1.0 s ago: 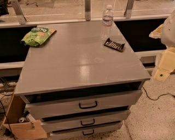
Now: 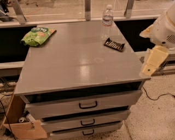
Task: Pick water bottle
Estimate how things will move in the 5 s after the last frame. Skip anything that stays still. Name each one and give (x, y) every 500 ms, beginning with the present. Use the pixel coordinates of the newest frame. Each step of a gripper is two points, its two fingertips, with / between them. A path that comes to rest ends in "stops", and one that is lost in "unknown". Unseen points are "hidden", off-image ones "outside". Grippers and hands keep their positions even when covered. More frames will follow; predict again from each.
clear plastic water bottle: (107, 23) (107, 23) (107, 23) (107, 23) (107, 23) (107, 23) (107, 23) (106, 23) (104, 22) (103, 23) (102, 22)
robot gripper: (142, 75)/(140, 35) (126, 65)/(128, 31) (116, 55)/(120, 25) (108, 46)/(116, 18) (103, 37)/(114, 13) (100, 31)/(113, 9) (98, 29)/(111, 11) (97, 28)/(106, 16) (97, 24)/(101, 19) (97, 25)/(100, 20) (96, 24)/(99, 20)

